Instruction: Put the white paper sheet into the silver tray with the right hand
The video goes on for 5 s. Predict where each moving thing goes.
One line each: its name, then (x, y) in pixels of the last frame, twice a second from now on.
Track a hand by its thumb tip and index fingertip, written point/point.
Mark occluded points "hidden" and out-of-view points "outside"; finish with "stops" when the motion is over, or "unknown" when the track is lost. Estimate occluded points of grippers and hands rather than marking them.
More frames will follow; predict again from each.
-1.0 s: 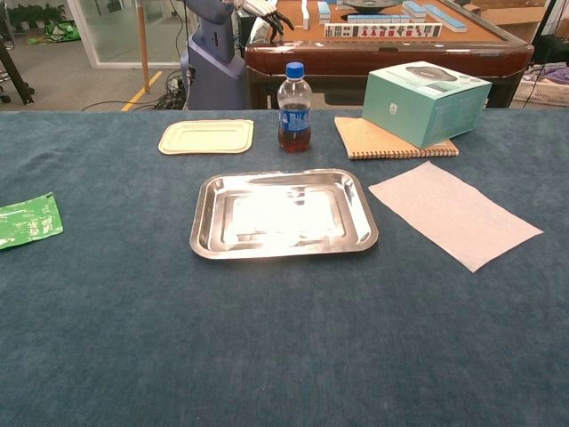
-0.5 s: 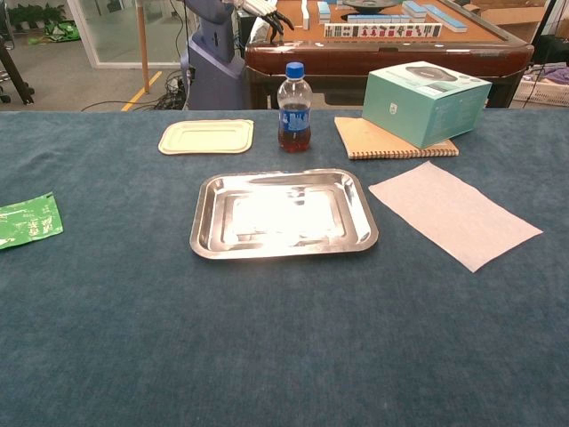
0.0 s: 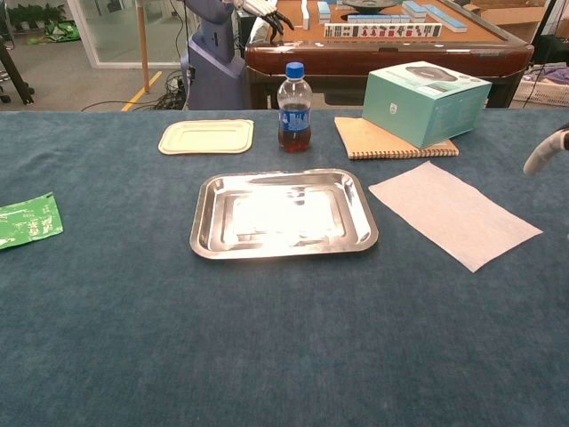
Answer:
white paper sheet: (454, 214) (454, 214) (454, 214) (452, 212) (448, 207) (434, 192) (427, 175) (410, 124) (316, 94) (263, 145) (267, 205)
right robot hand: (567, 237)/(528, 172) (522, 253)/(488, 204) (493, 263)/(464, 220) (491, 262)/(462, 221) (484, 251)/(460, 217) (467, 218)/(462, 211) (457, 179)/(454, 174) (415, 83)/(410, 77) (313, 28)/(307, 20) (273, 103)/(269, 98) (315, 171)/(310, 168)

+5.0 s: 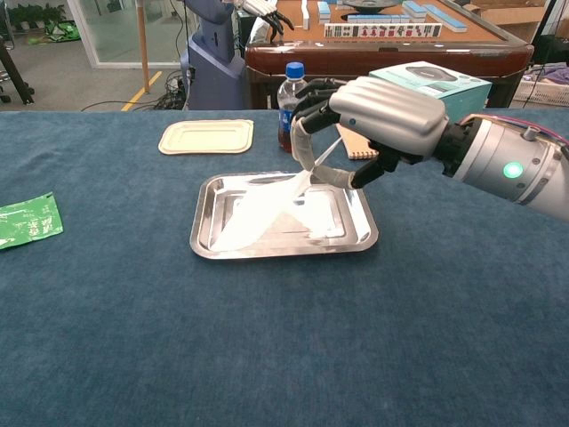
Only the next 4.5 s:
white paper sheet: (267, 205) (284, 201) (284, 214) (284, 214) (284, 214) (284, 214) (284, 214) (281, 213) stops
right robot hand: (315, 171)/(310, 168) (340, 179)/(337, 177) (359, 191)/(323, 148) (378, 166)/(339, 135) (402, 146)/(343, 148) (396, 186)/(355, 207) (374, 208)/(342, 228) (367, 215)/(337, 234) (396, 170)/(358, 187) (444, 105)/(395, 118)

